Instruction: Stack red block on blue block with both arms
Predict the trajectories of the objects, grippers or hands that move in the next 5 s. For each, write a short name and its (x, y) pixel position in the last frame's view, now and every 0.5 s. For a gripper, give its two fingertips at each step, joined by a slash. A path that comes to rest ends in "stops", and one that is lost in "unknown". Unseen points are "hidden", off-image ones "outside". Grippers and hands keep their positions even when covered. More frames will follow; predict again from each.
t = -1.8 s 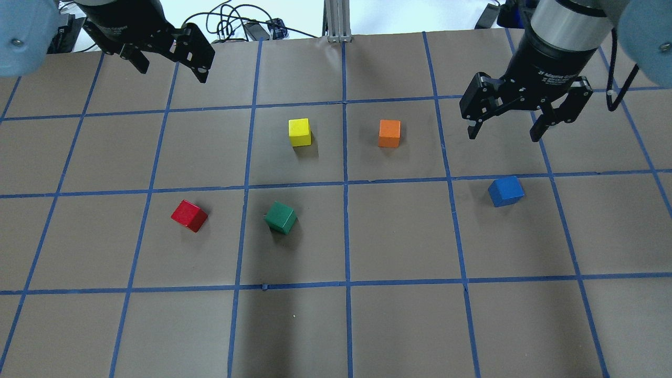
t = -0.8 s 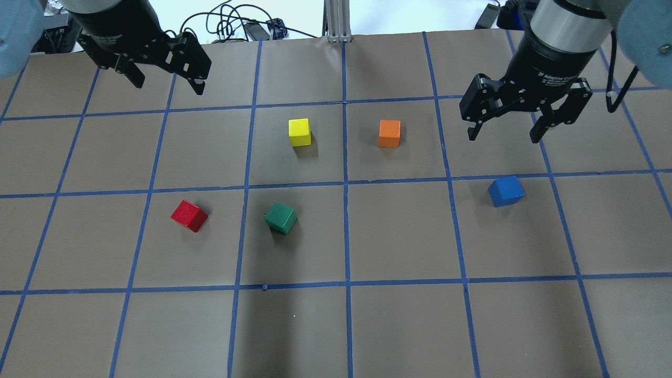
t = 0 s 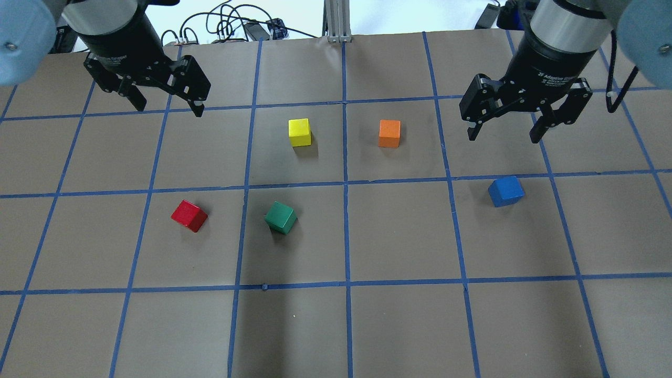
red block: (189, 216) (189, 216) (189, 216) (190, 218) (204, 209) (236, 188) (268, 167) (309, 168) (337, 173) (345, 173) (345, 172)
robot's left gripper: (145, 106)/(198, 111) (136, 151)/(181, 154) (163, 194)/(200, 201) (175, 210)/(208, 219) (185, 212)/(204, 218) (197, 186)/(218, 189) (247, 160)/(269, 161) (303, 168)/(325, 168) (329, 173)/(350, 172) (331, 171)/(358, 170) (301, 151)/(338, 151)

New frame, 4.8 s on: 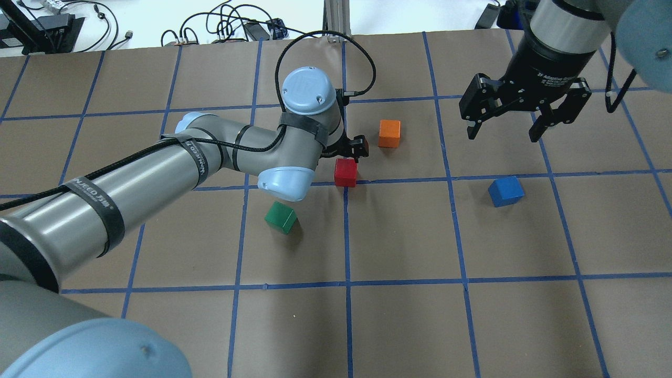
red block: (345, 172) (345, 172) (345, 172) (345, 172) (345, 172) (345, 172) (345, 172) (344, 172) (343, 172) (350, 168) (379, 151)
robot's left gripper: (318, 160)/(355, 159) (261, 140)/(300, 144) (192, 121)/(237, 129) (152, 100)/(206, 108) (152, 114)/(207, 118) (144, 114)/(199, 117) stops
robot's right gripper: (472, 135)/(529, 138) (469, 136)/(525, 140) (449, 113)/(501, 119) (392, 117)/(438, 121) (350, 138)/(391, 141) (339, 158)/(378, 159) (334, 167)/(371, 167) (328, 173)/(364, 174) (328, 175)/(359, 176) (334, 173)/(355, 174) (357, 155)/(380, 156)

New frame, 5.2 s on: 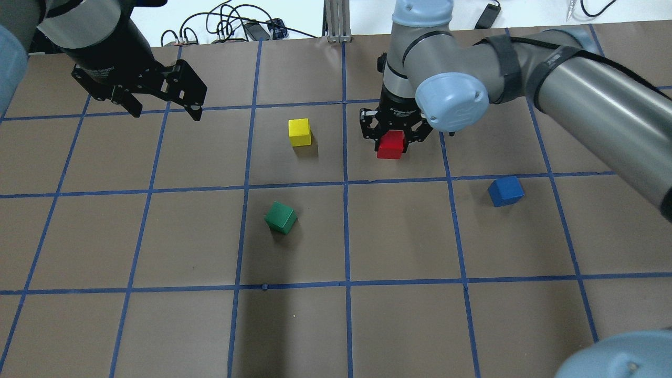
red block: (391, 145) (459, 156) (492, 171) (522, 186) (526, 185) (523, 180) (520, 175) (514, 178) stops
robot's right gripper: (379, 148)/(403, 150) (444, 159)/(471, 160) (489, 189)/(516, 188) (510, 191)/(535, 188) (514, 192)/(537, 187) (511, 190)/(535, 186) (510, 182)/(533, 178) (505, 184)/(527, 180) stops

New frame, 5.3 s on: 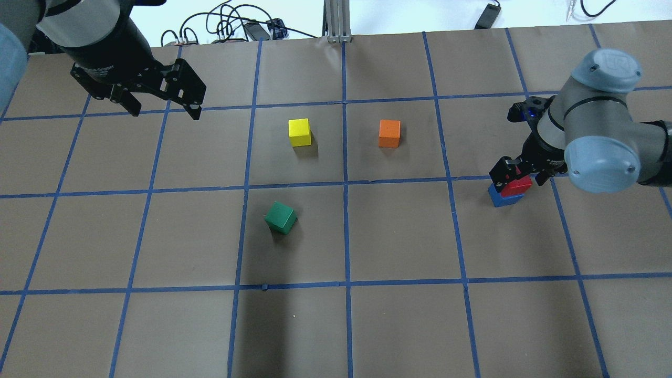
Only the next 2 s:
robot's right gripper: (500, 187)/(536, 182) (520, 165)/(564, 161) (512, 152)/(565, 149) (498, 153)/(553, 149) (496, 152)/(553, 152)

